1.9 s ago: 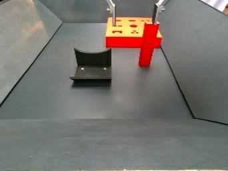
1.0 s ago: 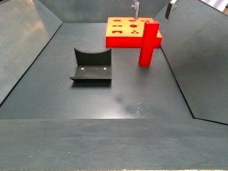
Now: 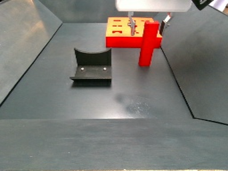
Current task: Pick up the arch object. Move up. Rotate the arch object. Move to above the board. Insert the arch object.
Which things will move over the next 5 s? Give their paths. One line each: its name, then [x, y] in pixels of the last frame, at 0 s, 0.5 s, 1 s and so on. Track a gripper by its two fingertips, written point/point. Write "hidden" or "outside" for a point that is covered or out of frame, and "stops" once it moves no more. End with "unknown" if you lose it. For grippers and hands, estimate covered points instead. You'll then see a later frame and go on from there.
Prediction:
red arch-shaped peg: [148, 44] [148, 44] [148, 44] [149, 45] [149, 39] [148, 27] [148, 18] [147, 14] stops
gripper: [134, 35]/[159, 34] [135, 36]/[160, 36] [142, 36]/[153, 36] [144, 36]/[155, 36] [143, 33]/[154, 33] [144, 16]/[156, 16] outside outside/[157, 0] outside/[157, 1] outside/[156, 1] outside/[154, 1]

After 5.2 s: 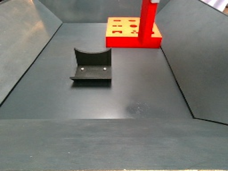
red arch-shaped peg: [148, 14] [148, 14] [147, 14] [147, 15] [148, 15] [148, 15] [147, 25] [146, 38] [144, 46] [144, 48] [144, 49]
gripper: outside/[153, 1] outside/[151, 1] outside/[148, 1] outside/[146, 1] outside/[144, 0] [157, 0]/outside [158, 7]/[143, 7] [153, 29]/[140, 29] [150, 41]/[138, 41] [150, 41]/[138, 41] [157, 38]/[130, 39]

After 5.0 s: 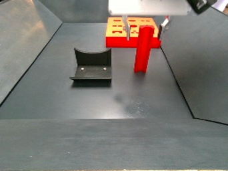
gripper: [157, 38]/[130, 39] [162, 19]/[132, 18] [162, 16]/[134, 18] [159, 15]/[137, 20] [154, 13]/[142, 22] [149, 13]/[148, 23] [144, 12]/[154, 23] [140, 13]/[159, 23] [136, 14]/[163, 22] [134, 15]/[164, 20] [133, 17]/[164, 19]

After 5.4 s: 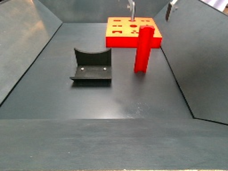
red arch-shaped peg: [144, 49] [144, 49] [149, 44] [160, 28] [169, 9] [161, 3] [148, 1] hidden hidden [122, 4] [117, 10]
gripper: [134, 20]/[164, 21] [132, 39]/[160, 38] [143, 39]/[155, 39] [153, 20]/[167, 19] outside outside outside outside outside outside [112, 1]/[122, 1]

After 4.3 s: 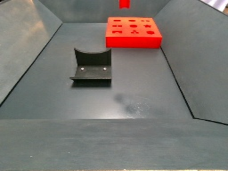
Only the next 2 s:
red arch-shaped peg: [125, 1] [117, 7] [118, 13] [117, 14] [114, 22]
gripper: outside outside [112, 4]/[122, 4] [112, 5]/[122, 4] [109, 17]/[118, 16]

